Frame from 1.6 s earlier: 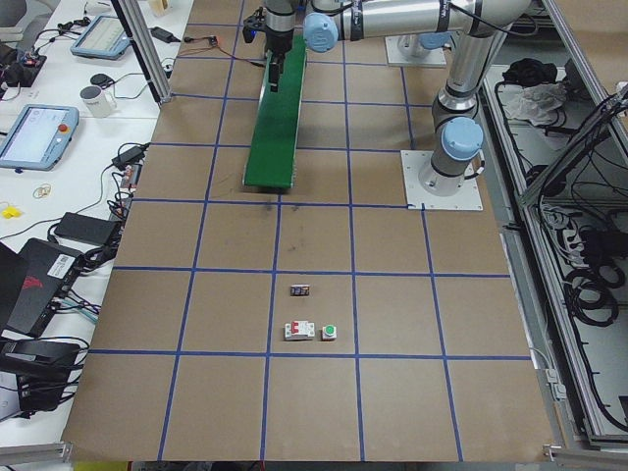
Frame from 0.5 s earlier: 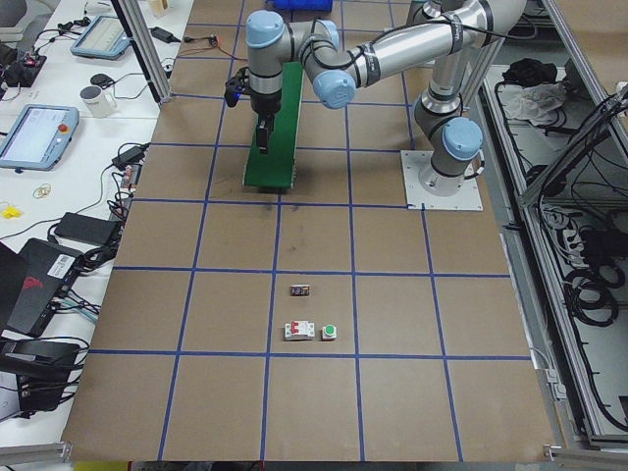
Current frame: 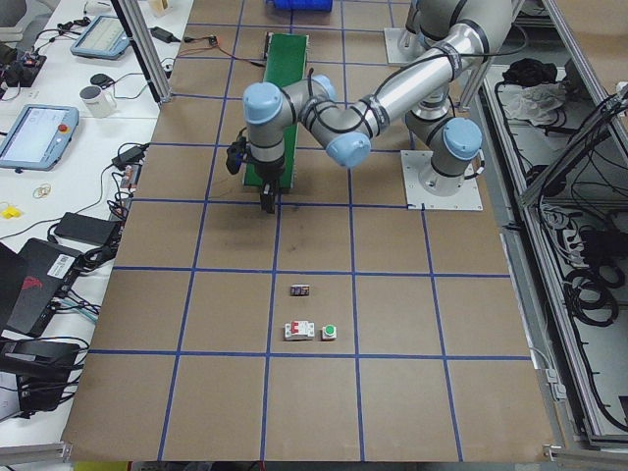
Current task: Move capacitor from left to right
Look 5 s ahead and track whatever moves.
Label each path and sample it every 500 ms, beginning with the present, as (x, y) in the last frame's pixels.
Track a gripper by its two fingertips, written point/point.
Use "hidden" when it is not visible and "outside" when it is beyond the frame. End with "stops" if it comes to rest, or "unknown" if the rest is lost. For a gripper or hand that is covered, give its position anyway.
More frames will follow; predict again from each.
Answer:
small dark cylindrical capacitor: (299, 290) (299, 290) (299, 290) (299, 290) (299, 290) (300, 288) (293, 279) (264, 216) (249, 152) (254, 157) (261, 166)
robot's left gripper: (272, 215)/(277, 190) (289, 273)/(290, 245) (297, 290)/(296, 262) (298, 297)/(295, 270) (298, 300)/(294, 274) (301, 295)/(299, 282) (299, 290)/(299, 281) (254, 216)/(257, 208) (244, 153)/(248, 146) (251, 153)/(254, 147) (261, 173)/(263, 166)

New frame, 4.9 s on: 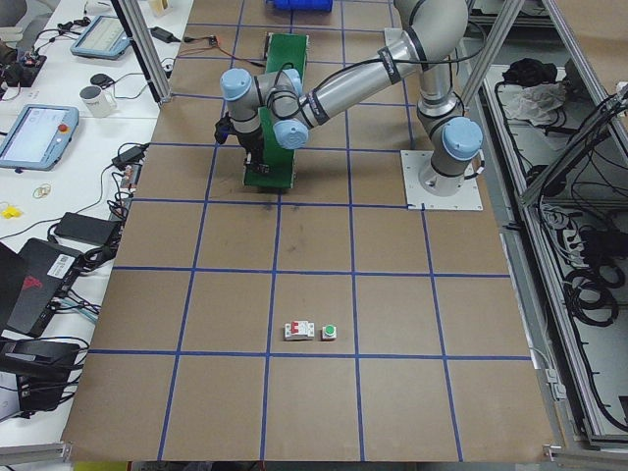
small dark cylindrical capacitor: (260, 167) (265, 162) (270, 157) (274, 150) (276, 141) (278, 132) (279, 123) (280, 114) (281, 106) (282, 98) (283, 91)
robot's left gripper: (257, 172)/(259, 164) (270, 173)/(272, 165) (269, 153)/(273, 135) (273, 109)/(276, 87) (280, 99)/(283, 77) (279, 103)/(283, 81) (280, 107)/(283, 86) (279, 111)/(282, 89) stops
robot's right gripper: outside outside outside outside (285, 34)/(288, 21) (284, 45)/(288, 32) (285, 49)/(287, 37) stops

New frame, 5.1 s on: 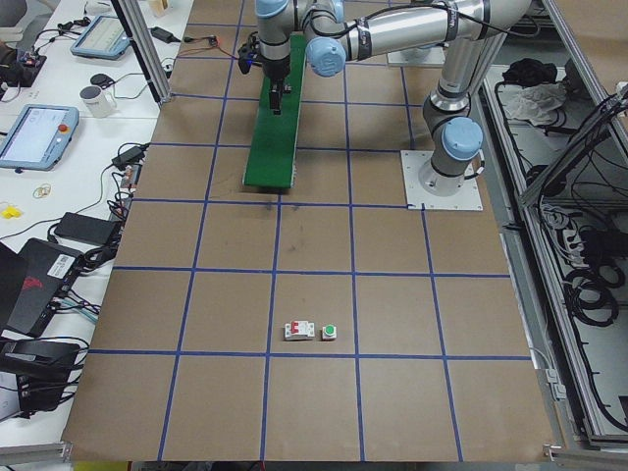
small dark cylindrical capacitor: (284, 89) (284, 81) (285, 73) (286, 66) (287, 60) (288, 53) hidden hidden hidden hidden hidden
robot's right gripper: (289, 48)/(289, 42) (285, 49)/(286, 42) (286, 51)/(287, 44) (287, 56)/(289, 48) (290, 61)/(292, 51) (289, 57)/(289, 51) (282, 37)/(283, 32) outside outside outside outside

